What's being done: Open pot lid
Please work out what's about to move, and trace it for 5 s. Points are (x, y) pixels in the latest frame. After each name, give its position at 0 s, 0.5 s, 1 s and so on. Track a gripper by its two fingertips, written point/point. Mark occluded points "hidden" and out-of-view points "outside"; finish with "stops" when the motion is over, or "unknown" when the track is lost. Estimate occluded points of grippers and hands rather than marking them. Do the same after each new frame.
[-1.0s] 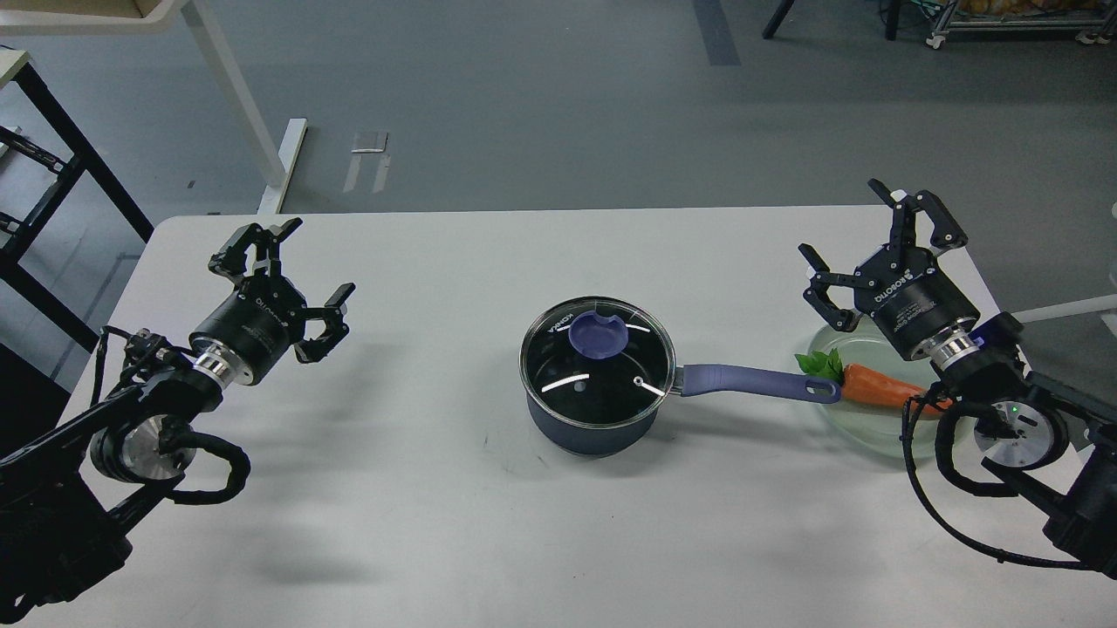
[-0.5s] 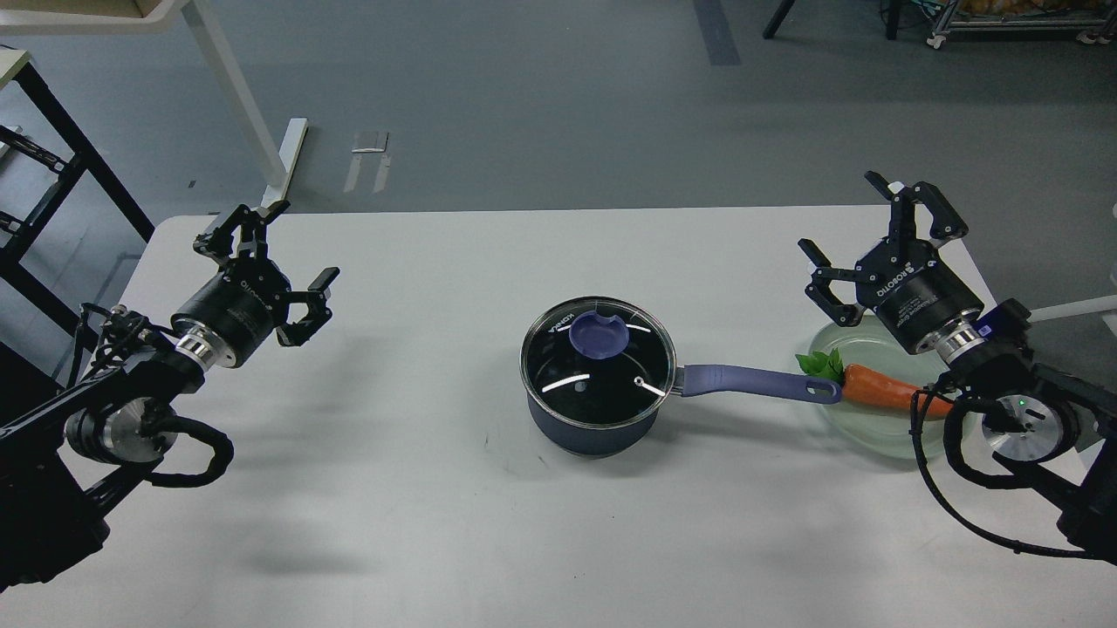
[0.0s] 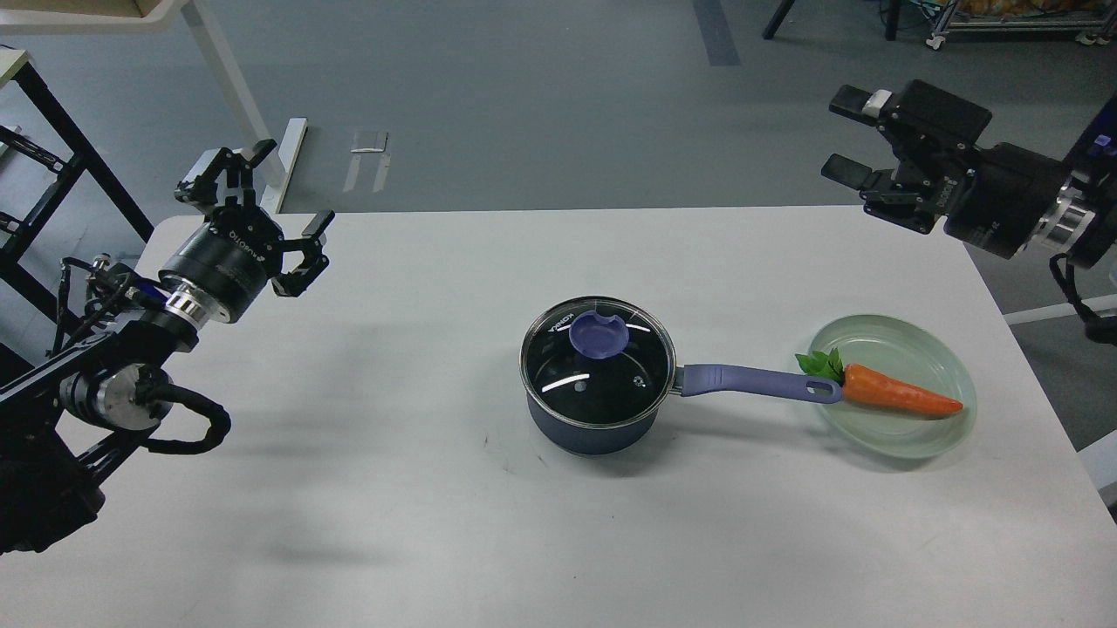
robot's left gripper: (264, 144)/(319, 208) (293, 136)/(346, 203) (295, 135)/(348, 202) (297, 131)/(350, 198) (299, 130)/(352, 197) (302, 130)/(354, 197) (377, 119)/(396, 184) (579, 259)/(536, 222) (617, 335)/(588, 270) (617, 355)/(586, 293) (612, 351)/(589, 308)
robot's right gripper: (833, 100)/(824, 163) (750, 350)/(784, 290) (766, 422)/(782, 351) (757, 421)/(770, 365) (751, 415)/(760, 376) (750, 406)/(755, 384) (749, 405)/(754, 384) (742, 407)/(747, 386) stops

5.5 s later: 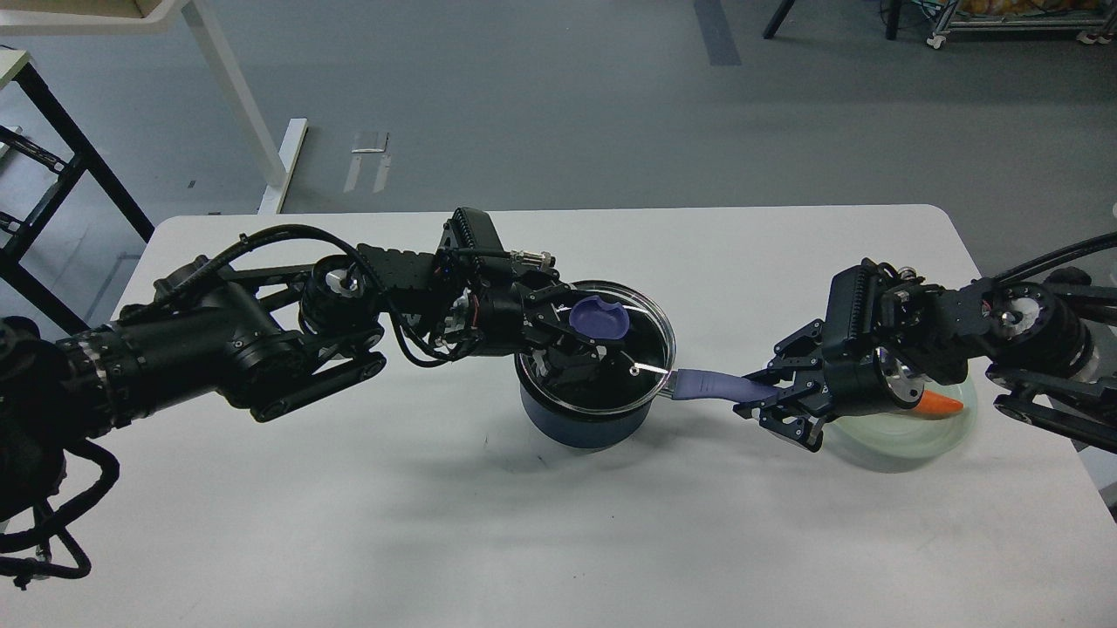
glass lid with blue knob: (597, 345) (506, 278) (375, 294) (338, 345) (301, 396) (285, 417) stops
robot's left gripper: (615, 338)/(603, 314) (553, 263)/(538, 240) (341, 310)/(322, 291) (292, 375)/(270, 356) (288, 403)/(253, 374) (301, 404)/(254, 366) (259, 163)/(240, 208) (202, 110)/(215, 178) (159, 60)/(203, 137) (230, 95)/(274, 168) (240, 128)/(294, 197)
robot's right gripper: (741, 413)/(747, 389) (742, 414)/(748, 391) (742, 412)/(747, 389) (740, 415)/(746, 391) (740, 416)/(746, 392) (740, 416)/(746, 391) (741, 428)/(753, 377) (742, 385)/(769, 324) (746, 132)/(770, 161) (818, 104)/(790, 176) (806, 157)/(762, 227)

